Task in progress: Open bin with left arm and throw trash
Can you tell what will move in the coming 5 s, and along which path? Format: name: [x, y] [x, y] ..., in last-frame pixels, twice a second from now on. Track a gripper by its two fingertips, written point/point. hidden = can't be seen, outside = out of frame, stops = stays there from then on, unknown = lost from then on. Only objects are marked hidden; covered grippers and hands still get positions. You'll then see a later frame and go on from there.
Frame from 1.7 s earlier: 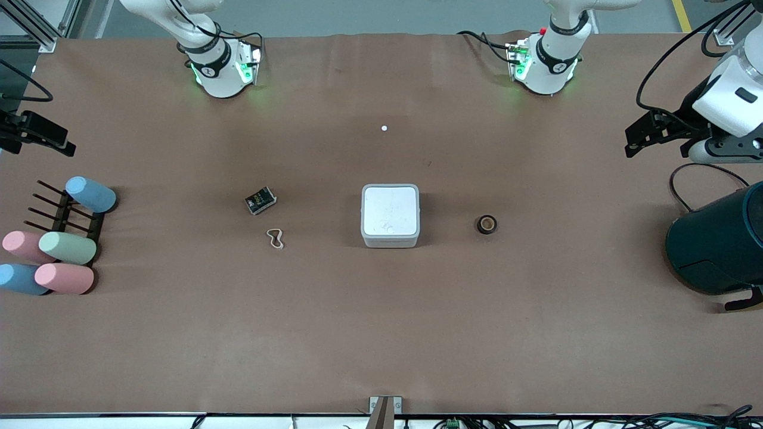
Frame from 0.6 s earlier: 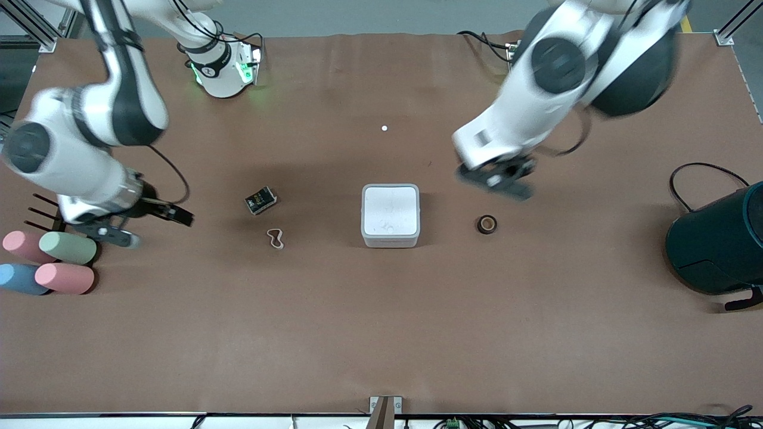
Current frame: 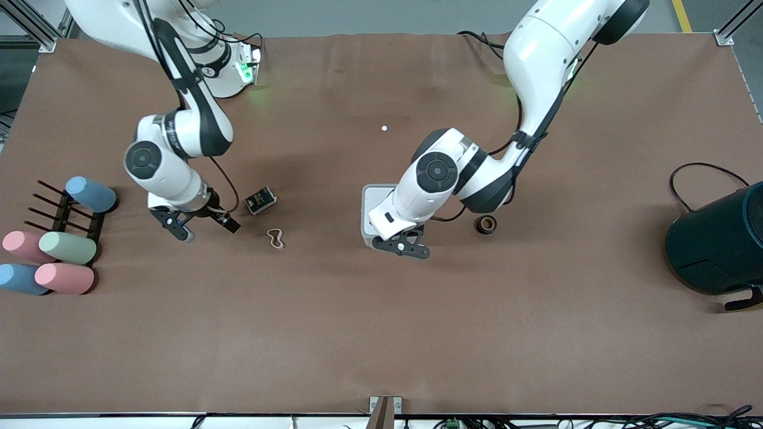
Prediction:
small black box: [261, 200] [261, 200] [262, 201] [262, 204] [271, 211] [318, 223] [368, 224] [392, 216] [396, 219] stops
robot's left gripper: [388, 235]/[388, 235] [385, 232]/[385, 232] [385, 232]/[385, 232] [404, 210]/[405, 210] [466, 227]/[477, 231] [453, 215]/[481, 229] [484, 223]/[512, 237] [479, 219]/[507, 232] [471, 220]/[497, 232] [471, 227]/[488, 235] [434, 218]/[452, 226]
robot's right gripper: [214, 209]/[235, 228] [233, 201]/[252, 222] [247, 190]/[265, 211] [261, 199]/[268, 208] [260, 206]/[268, 216] [331, 219]/[337, 231] [372, 216]/[373, 228] [393, 205]/[396, 222] [381, 208]/[385, 241] [321, 223]/[320, 261] [248, 226]/[265, 258]

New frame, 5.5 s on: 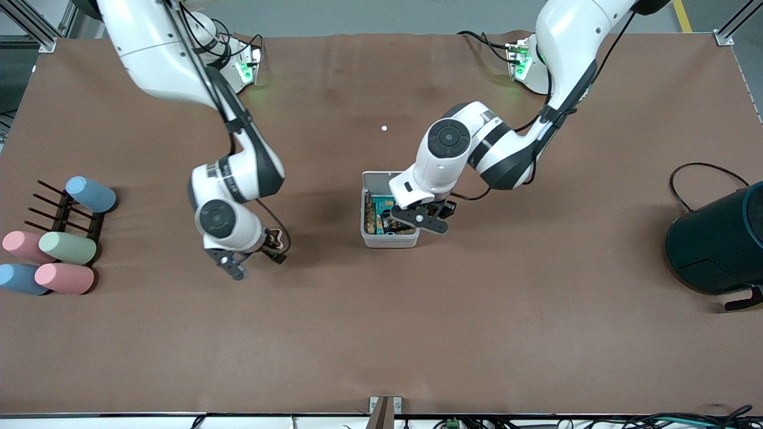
pale rubber band: [275, 238] [275, 238] [275, 238] [276, 239] [276, 239] [282, 240] [317, 239] [378, 223] [379, 222] [376, 218] [375, 217]
robot's left gripper: [411, 211]/[429, 217] [402, 213]/[420, 218] [395, 210]/[424, 219] [404, 215]/[439, 224] [505, 240]/[548, 239] [594, 187]/[643, 180] [634, 170]/[685, 165] [628, 172]/[679, 171] [626, 154]/[677, 153] [641, 161]/[690, 158] [637, 160]/[686, 157]
robot's right gripper: [255, 233]/[278, 254] [239, 227]/[268, 239] [262, 230]/[288, 242] [265, 229]/[289, 239] [270, 233]/[285, 239] [272, 234]/[277, 236] [318, 235]/[320, 237] [380, 222]/[382, 223] [381, 221]/[382, 223] [379, 204]/[380, 206] [376, 202]/[380, 205]

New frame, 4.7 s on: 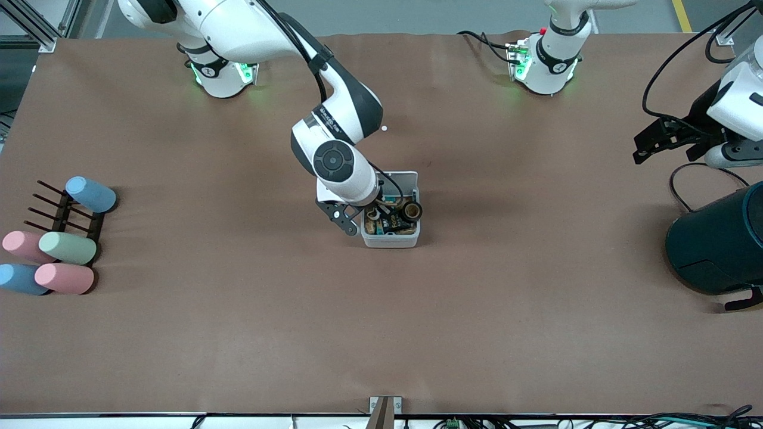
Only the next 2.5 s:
robot's right gripper: [378, 203]/[379, 204] [374, 202]/[381, 208] [363, 199]/[384, 219] [282, 194]/[308, 221] [124, 169]/[159, 186] [64, 130]/[106, 139]

